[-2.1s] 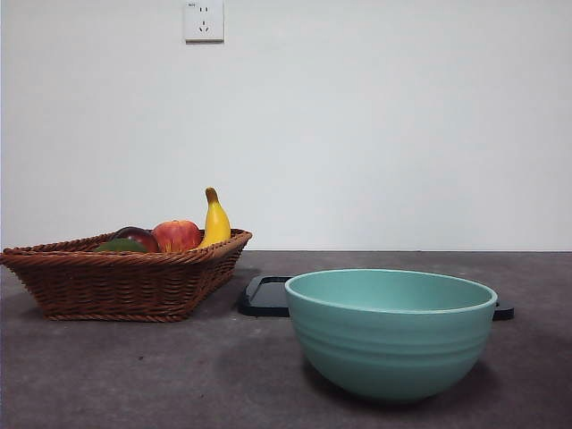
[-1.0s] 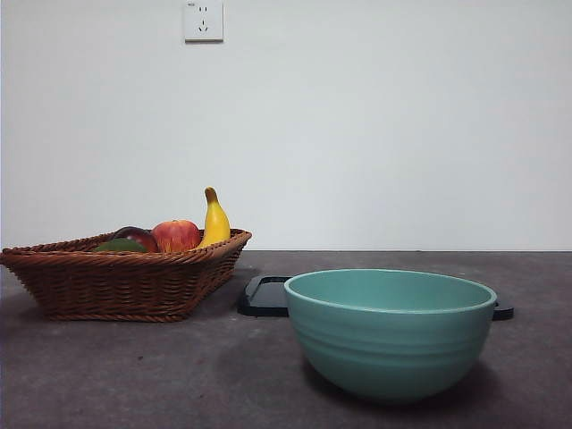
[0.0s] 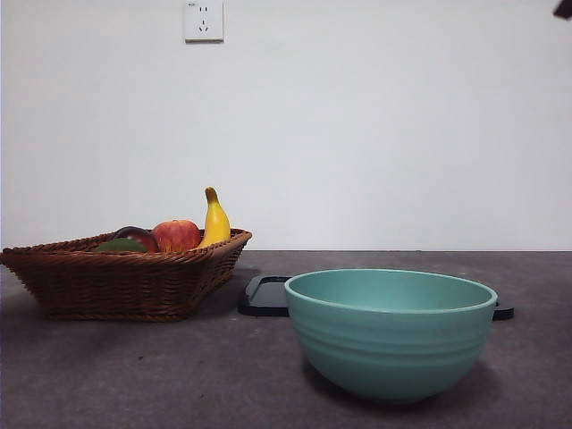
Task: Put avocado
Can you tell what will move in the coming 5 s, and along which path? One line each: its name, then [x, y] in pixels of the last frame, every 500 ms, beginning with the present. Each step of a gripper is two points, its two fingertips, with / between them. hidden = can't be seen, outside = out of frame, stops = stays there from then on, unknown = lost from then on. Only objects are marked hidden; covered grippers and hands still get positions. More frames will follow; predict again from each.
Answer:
green avocado: [118, 260] [118, 260] [118, 260] [117, 260] [166, 166] [298, 181] [366, 285] [379, 321] [393, 320] stops
left gripper: outside outside [69, 181]/[136, 169] [90, 266]/[145, 264] [146, 177]/[198, 171] [280, 192]/[340, 186] [346, 292]/[409, 293] [355, 270]/[422, 264] [371, 167]/[443, 143] [186, 39]/[229, 8] [67, 83]/[107, 9]
right gripper: [536, 0]/[557, 16] [541, 0]/[563, 30] [541, 0]/[563, 30] [541, 0]/[563, 30] [545, 0]/[567, 34] outside outside outside outside outside outside

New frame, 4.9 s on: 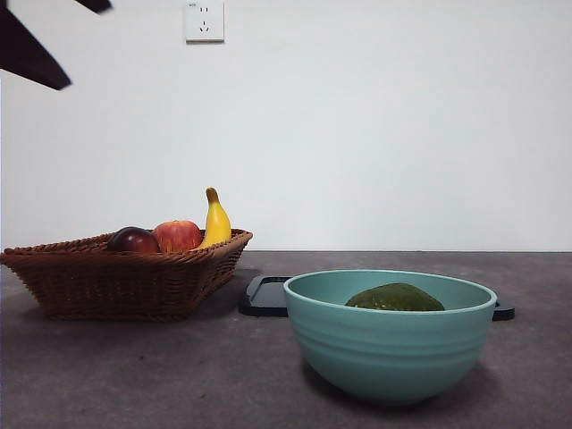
green avocado: [394, 320] [394, 320] [394, 320] [377, 315] [351, 200] [350, 223] [358, 256] [357, 263] stops
teal bowl: [390, 335] [390, 335] [389, 335] [380, 330] [351, 211] [350, 230] [359, 262] [358, 270] stops
left gripper: [68, 86]/[109, 10] [57, 66]/[97, 0] [57, 66]/[97, 0] [57, 66]/[97, 0] [57, 66]/[97, 0] [57, 66]/[97, 0] [57, 66]/[97, 0] [57, 66]/[97, 0] [71, 58]/[100, 0] [71, 58]/[100, 0] [76, 46]/[97, 5]
right gripper: outside [510, 140]/[570, 187] [425, 275]/[467, 288] [421, 303]/[439, 307] [396, 200]/[405, 202] [388, 221]/[395, 223] [394, 232]/[407, 235] [389, 190]/[414, 197] outside outside [543, 0]/[558, 21]

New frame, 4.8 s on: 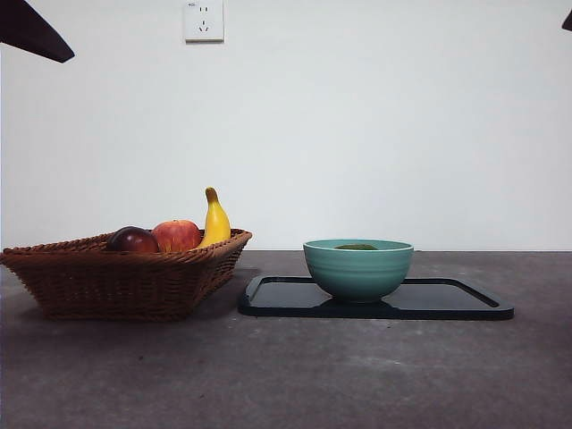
left gripper: [71, 58]/[100, 0] [84, 25]/[91, 13] [84, 25]/[91, 13] outside outside outside outside outside outside outside outside
right gripper: [542, 0]/[564, 29] [543, 0]/[549, 8] [543, 0]/[549, 8] [543, 0]/[549, 8] [543, 0]/[549, 8] [543, 0]/[549, 8] [543, 0]/[549, 8] [543, 0]/[549, 8] [545, 3]/[551, 12] outside outside

